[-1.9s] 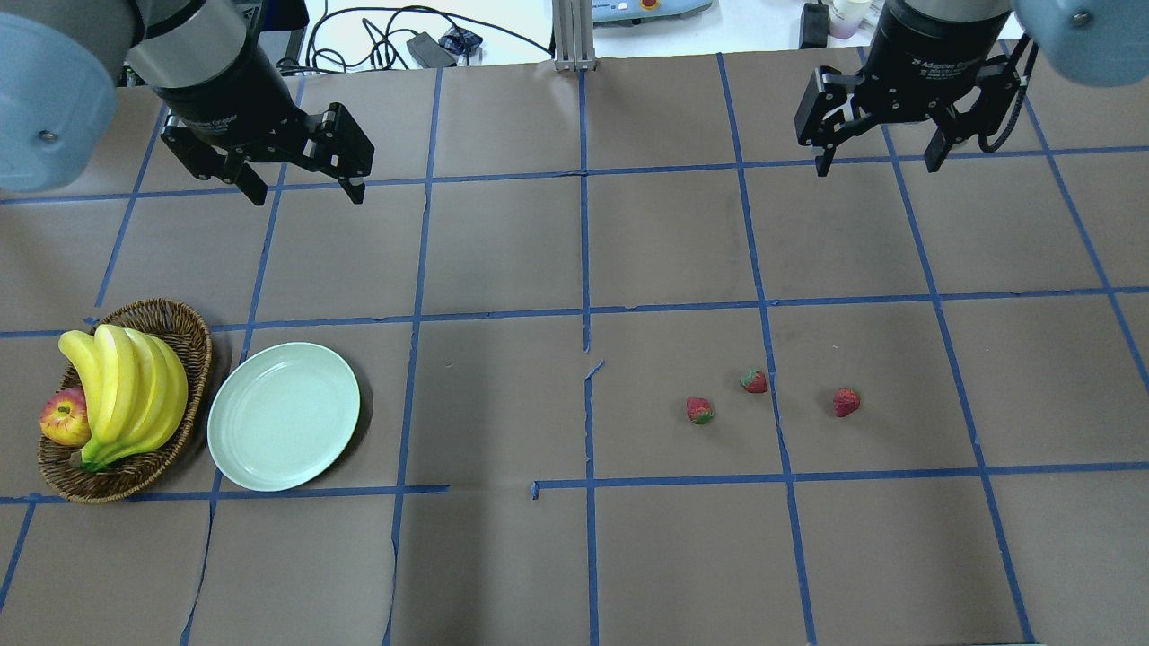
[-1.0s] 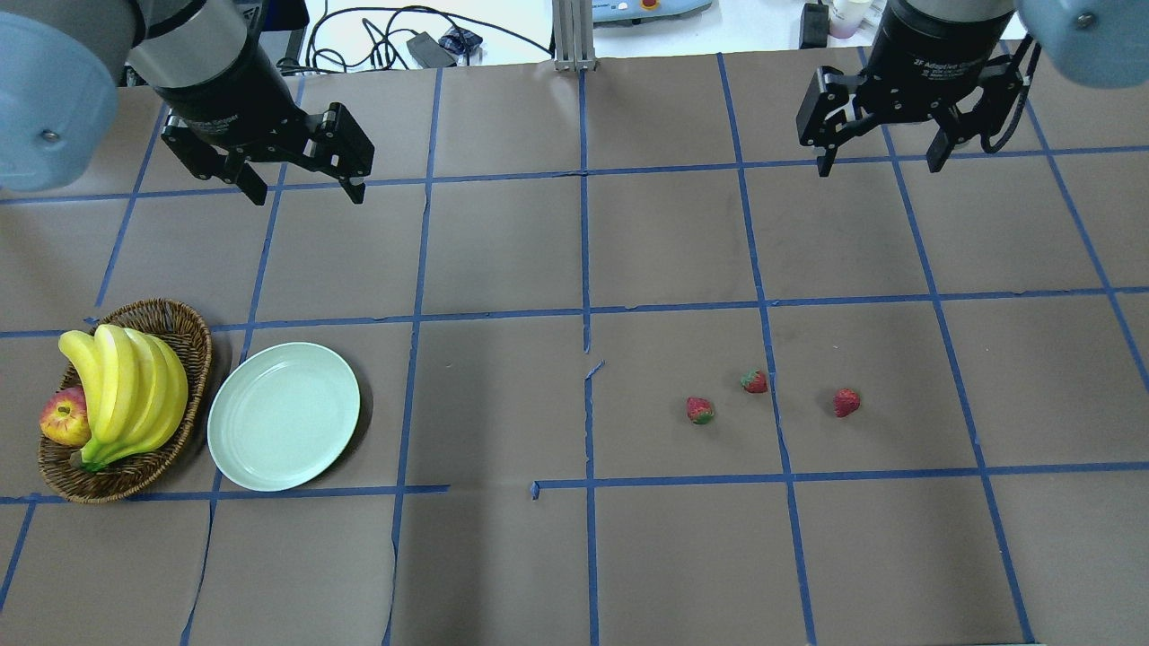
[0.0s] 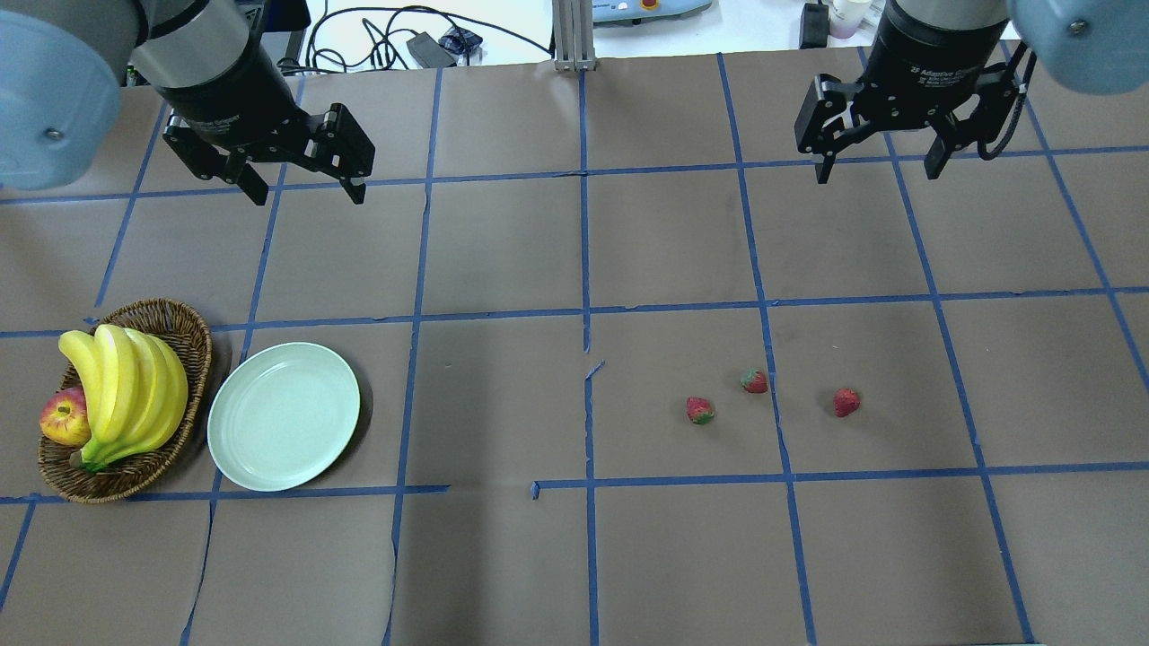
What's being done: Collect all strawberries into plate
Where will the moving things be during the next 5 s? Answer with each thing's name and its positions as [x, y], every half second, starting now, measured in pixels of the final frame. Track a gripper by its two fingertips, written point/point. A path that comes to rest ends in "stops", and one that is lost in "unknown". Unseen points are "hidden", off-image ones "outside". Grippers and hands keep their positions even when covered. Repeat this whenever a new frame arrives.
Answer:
red strawberry: [846, 400] [846, 400] [846, 400] [846, 400] [846, 400] [846, 400] [841, 388] [832, 361] [823, 334] [749, 339] [648, 358]
robot's left gripper: [268, 199]/[358, 196] [270, 201]/[359, 199] [271, 203]/[361, 200] [274, 206]/[363, 203] [277, 213]/[365, 211] [278, 214]/[366, 212] stops
robot's right gripper: [824, 177]/[925, 173] [811, 221]/[903, 217] [816, 267]/[900, 256] [826, 304]/[906, 293] [848, 364]/[919, 355] [834, 408]/[902, 401] [821, 402]/[885, 397] [834, 404]/[867, 402] [828, 354]/[852, 352] [692, 321]/[717, 323] [549, 365]/[573, 370]

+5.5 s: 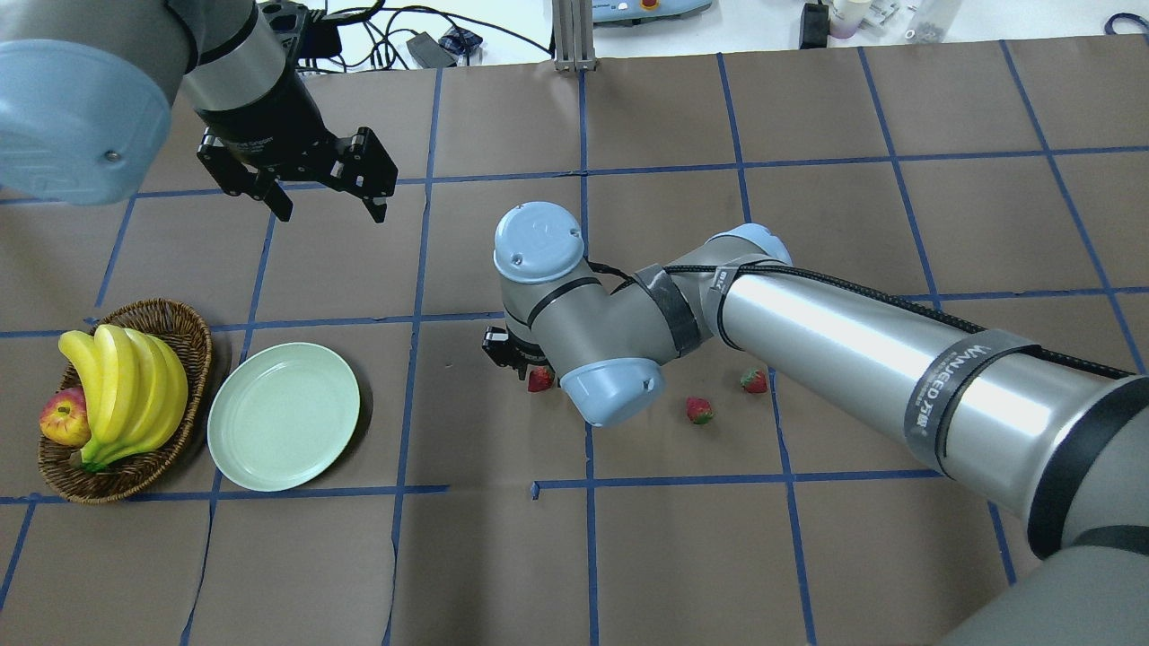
red strawberry: [754, 380] [754, 380] [754, 380] [754, 380] [734, 370] [685, 345] [579, 336] [497, 361] [482, 355] [485, 336] [486, 331]
robot's right gripper: [530, 373]/[560, 379] [588, 330]/[657, 336] [709, 359]/[779, 355] [737, 389]/[804, 385] [741, 387]/[789, 386] [717, 353]/[740, 354] [566, 327]/[588, 332] [474, 365]/[496, 371] [475, 337]/[532, 350] [627, 344]/[695, 349] [673, 404]/[740, 404]

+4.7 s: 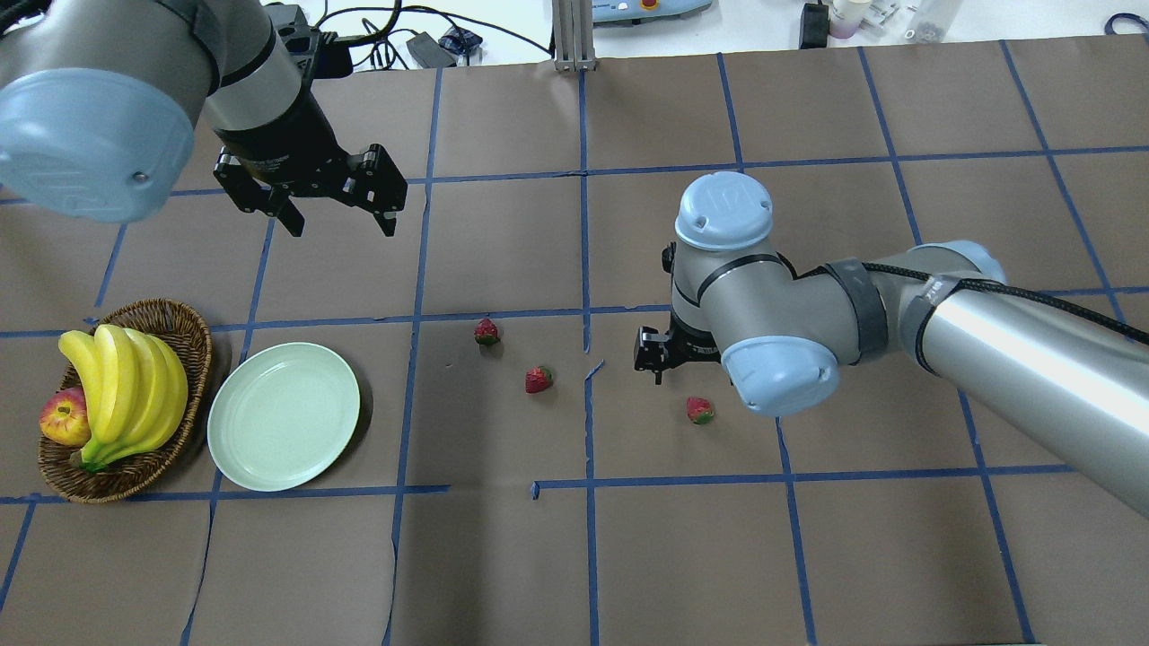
red strawberry: [698, 411] [691, 392] [684, 373] [639, 358] [567, 347] stops
robot's left gripper: [304, 230]/[389, 229] [306, 234]/[390, 232] [306, 233]/[390, 232] [306, 230]/[390, 229] [306, 230]/[390, 229] [305, 229]/[390, 228] [305, 228]/[389, 227] [305, 229]/[390, 227] [306, 231]/[390, 229] [356, 242]/[436, 238] [428, 280]/[497, 274]
robot's right gripper: [660, 376]/[729, 377] [675, 413]/[737, 413] [690, 410]/[713, 410] [617, 340]/[639, 343] [558, 353]/[579, 357] [561, 323]/[621, 331] [733, 256]/[809, 256] [846, 175]/[940, 168] [865, 170]/[965, 163] stops

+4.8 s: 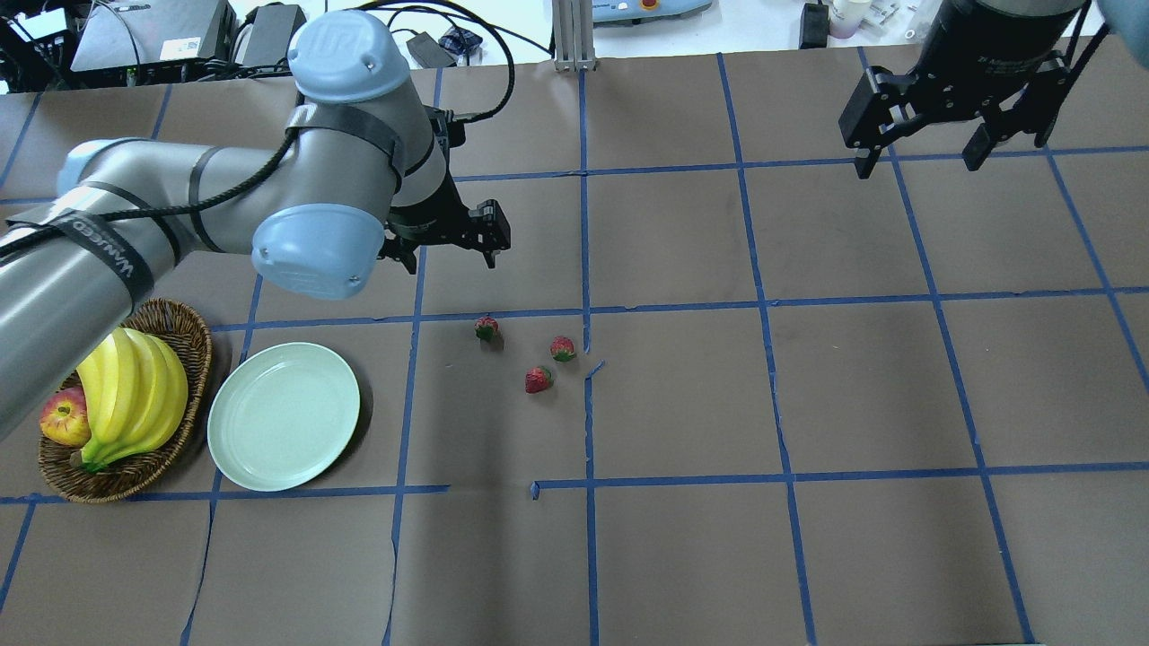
red strawberry: [486, 328] [486, 328] [486, 328] [487, 328] [480, 325] [433, 336] [322, 386] [291, 419] [305, 442] [312, 456] [312, 456]
robot's left gripper: [415, 267]/[487, 261] [440, 300]/[505, 295] [452, 320]/[510, 315] [462, 325]/[513, 320] [480, 326]/[503, 324] [428, 331]/[451, 332] [312, 390]/[336, 394] [273, 403]/[307, 407] [367, 358]/[437, 356] [482, 367]/[547, 356] [507, 385]/[566, 376]

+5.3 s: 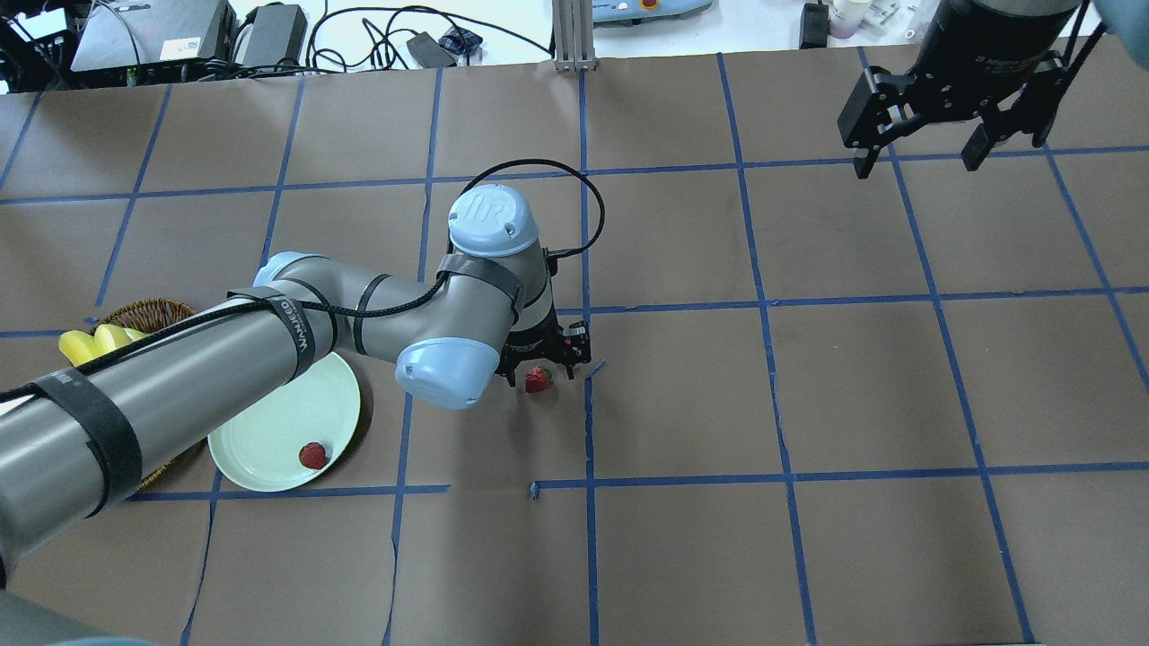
red strawberry: [537, 379] [506, 363] [465, 347] [320, 363] [288, 412] [289, 432] stops
red strawberry: hidden hidden [564, 348] [564, 348] [564, 348] [564, 348] [564, 348] [564, 348] [564, 345] [548, 334] [432, 335]
robot's left gripper: [514, 380]/[568, 372] [531, 380]/[556, 376] [458, 350]/[483, 350] [301, 362]/[327, 363] [268, 409]/[305, 409] [295, 374]/[363, 369] [431, 332]/[497, 318] [510, 350]/[565, 335] [538, 362]/[586, 350] [552, 338]/[574, 334] [437, 339]/[460, 338]

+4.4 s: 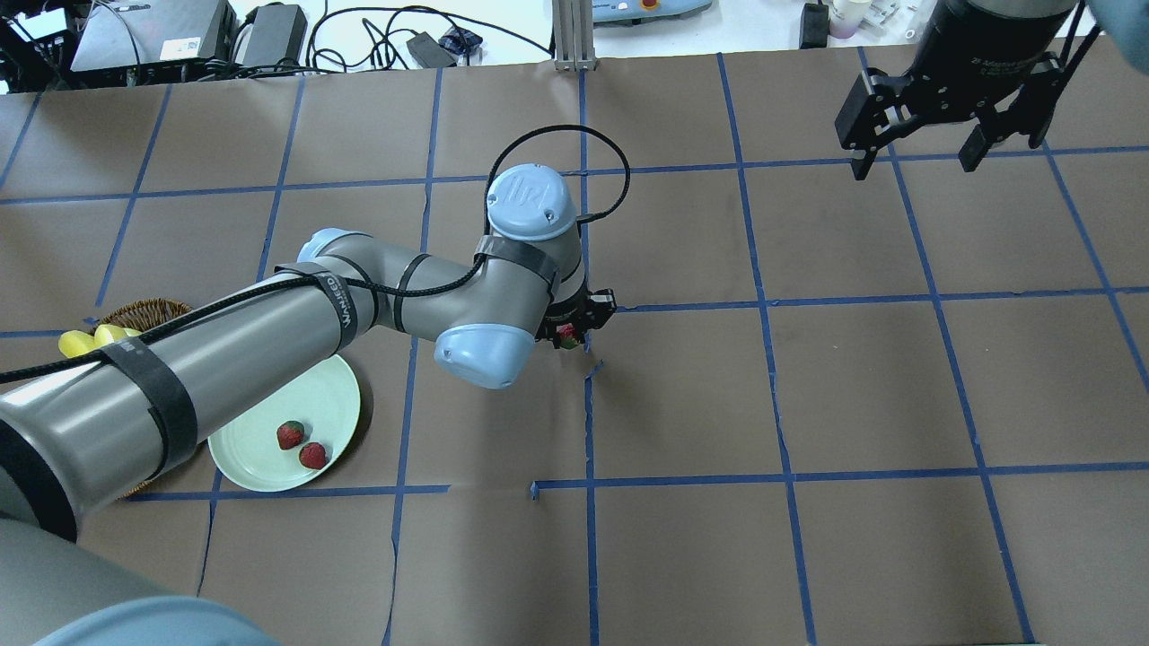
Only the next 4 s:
red strawberry: [566, 334] [450, 335] [320, 364] [255, 424] [241, 445] stops
robot's left gripper: [555, 341]/[577, 337] [460, 338]/[483, 337] [304, 370]/[327, 372] [257, 379]/[295, 383] [286, 280]/[363, 285] [289, 234]/[379, 242] [280, 223]/[372, 231] [272, 215]/[365, 224] [282, 215]/[376, 215]

